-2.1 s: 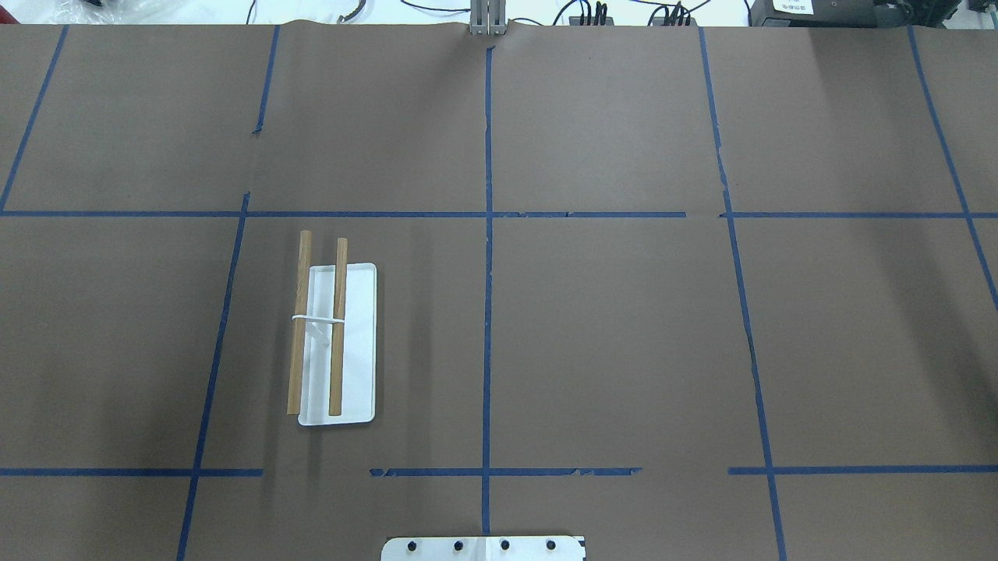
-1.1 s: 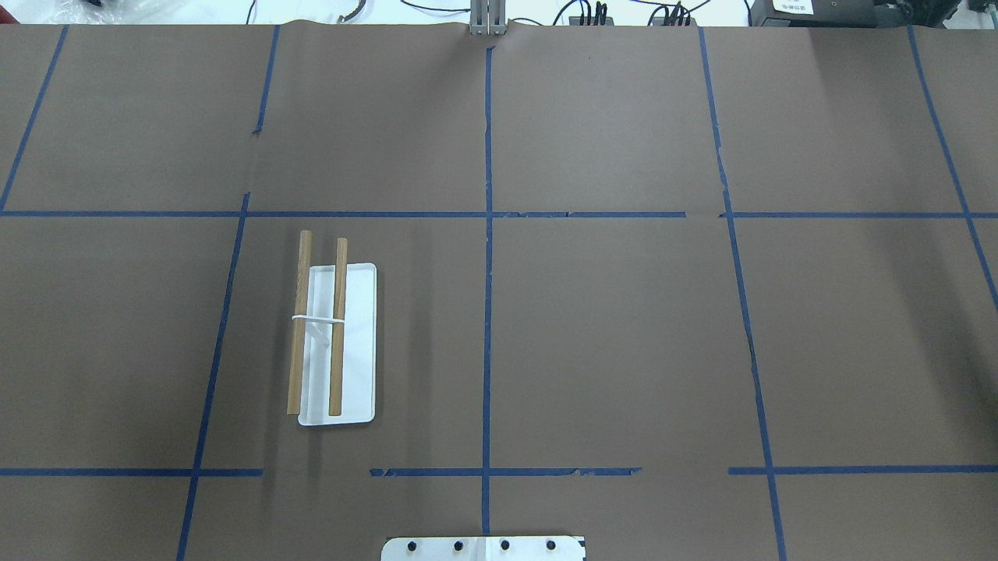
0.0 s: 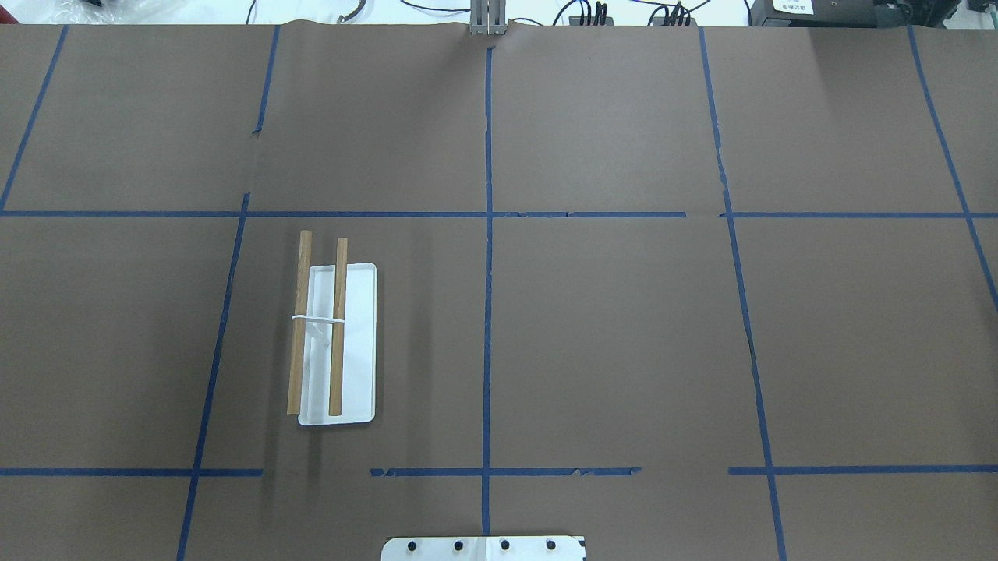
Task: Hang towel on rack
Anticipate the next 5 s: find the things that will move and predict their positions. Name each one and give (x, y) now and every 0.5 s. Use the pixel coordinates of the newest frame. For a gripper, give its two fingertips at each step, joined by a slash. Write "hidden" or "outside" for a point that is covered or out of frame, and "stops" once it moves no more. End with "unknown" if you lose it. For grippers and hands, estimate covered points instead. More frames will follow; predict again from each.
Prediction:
purple towel: hidden hidden hidden hidden hidden hidden hidden (954, 197) (854, 155) (688, 166) (608, 194)
robot's left gripper: outside outside outside outside outside outside outside outside outside/(15, 100) (78, 67)/(133, 82) (269, 122)/(323, 96)
robot's right gripper: outside outside outside outside outside outside outside outside (900, 102)/(901, 102) (724, 131)/(725, 130) (640, 157)/(641, 157)

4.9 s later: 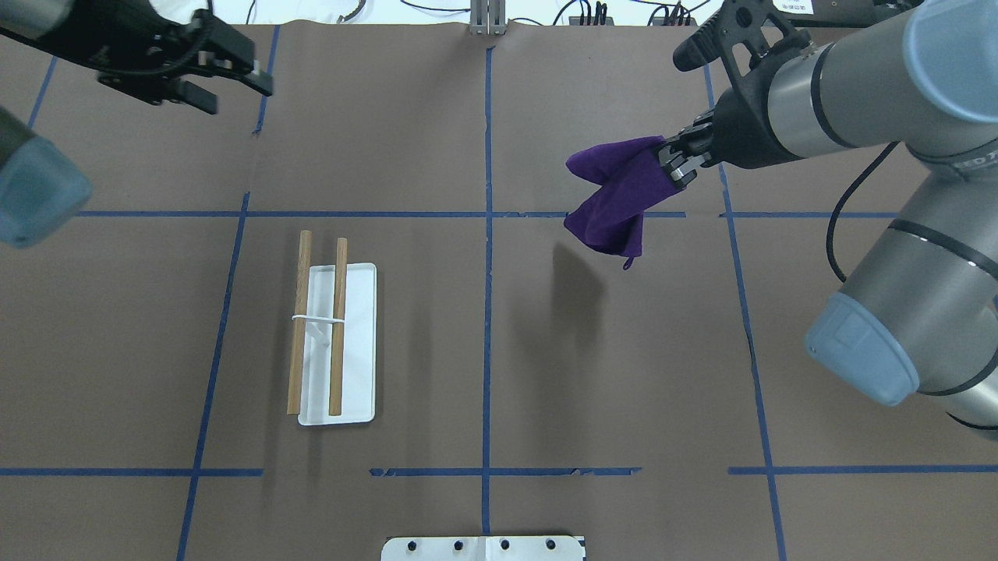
purple towel: (621, 193) (578, 198) (543, 221) (532, 220) (533, 220) (529, 228) (495, 241) (436, 263) (371, 288) (323, 298) (302, 297)
robot's left gripper: (212, 104)/(269, 87) (379, 146)/(420, 112) (444, 156)/(475, 119) (481, 195)/(512, 158) (493, 198)/(515, 173) (502, 188)/(503, 187) (490, 193)/(491, 192) (420, 223)/(421, 222) (337, 262)/(338, 262) (256, 282)/(257, 282) (222, 276)/(223, 277)
robot's right gripper: (658, 154)/(659, 153) (606, 165)/(607, 164) (573, 182)/(574, 181) (558, 182)/(559, 181) (554, 182)/(555, 181) (553, 186)/(554, 185) (555, 245)/(582, 223) (622, 235)/(683, 202) (731, 200)/(788, 169) (851, 188)/(902, 153) (897, 185)/(944, 149)

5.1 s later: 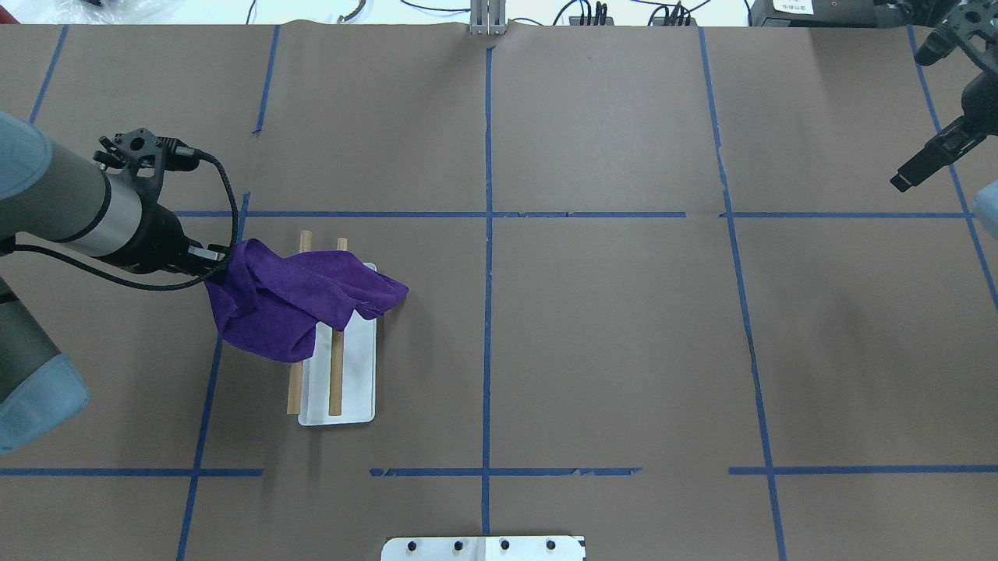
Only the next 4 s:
purple towel: (298, 296) (312, 297) (327, 297) (335, 298) stops
robot's left gripper: (220, 276)/(222, 276) (183, 256)/(224, 267) (58, 203)/(120, 223) outside outside outside outside stops
robot's right gripper: (900, 184)/(947, 148) (956, 189)/outside outside outside outside outside outside stops

